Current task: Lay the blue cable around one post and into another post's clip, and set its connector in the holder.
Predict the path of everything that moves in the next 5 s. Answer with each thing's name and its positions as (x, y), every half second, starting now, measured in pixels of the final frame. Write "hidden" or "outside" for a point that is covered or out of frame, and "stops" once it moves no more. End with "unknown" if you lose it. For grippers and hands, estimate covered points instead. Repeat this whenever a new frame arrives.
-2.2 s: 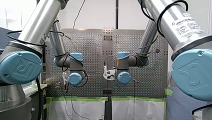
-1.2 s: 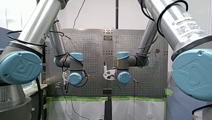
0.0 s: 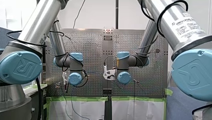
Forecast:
blue cable: (72, 99) (72, 99) (72, 99) (71, 100) (71, 100) (71, 100) (72, 97) (74, 93) (76, 88) (74, 83) (72, 78)
robot's left gripper: (83, 73) (83, 73) (83, 73) (83, 74) (83, 74) (83, 74) (84, 69) (83, 61) (75, 56) (73, 47) (68, 36)
robot's right gripper: (115, 71) (115, 71) (115, 71) (114, 79) (114, 80) (114, 80) (114, 75) (113, 62) (112, 48) (109, 32) (103, 34)

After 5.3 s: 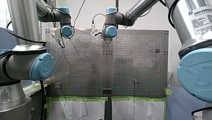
blue cable: (71, 75) (62, 70) (55, 66) (54, 67) (54, 66) (56, 68) (58, 71) (61, 72) (63, 73) (64, 73) (64, 70)
robot's left gripper: (66, 28) (61, 21) (59, 25) (55, 28) (55, 32) (56, 37) (59, 40) (62, 44) (62, 45) (64, 46) (64, 45)
robot's right gripper: (101, 34) (99, 34) (98, 29) (96, 30) (96, 23) (96, 22) (98, 31) (101, 38) (102, 44) (103, 49) (107, 54)

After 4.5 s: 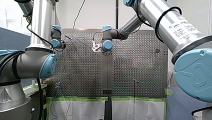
blue cable: (64, 73) (64, 70) (63, 66) (65, 63) (67, 61) (71, 59) (77, 58) (78, 56) (79, 55) (80, 53) (80, 53)
robot's right gripper: (103, 49) (107, 54) (115, 58) (120, 63) (125, 72) (136, 86) (146, 98) (152, 105) (157, 98) (164, 89) (166, 81)

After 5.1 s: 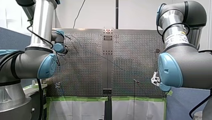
robot's left gripper: (65, 51) (61, 55) (62, 61) (65, 60) (60, 56) (55, 60) (53, 62) (56, 66) (60, 64) (62, 70) (63, 69)
robot's right gripper: (165, 81) (165, 81) (164, 82) (163, 81) (163, 81) (162, 81) (162, 81) (164, 82) (166, 82) (172, 84) (178, 89)

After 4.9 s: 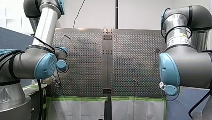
blue cable: (83, 53) (84, 53) (84, 54) (84, 54) (84, 55) (84, 56) (84, 58) stops
robot's left gripper: (63, 69) (64, 68) (64, 64) (64, 64) (66, 64) (63, 64) (63, 64) (61, 65) (60, 66) (59, 66) (58, 66)

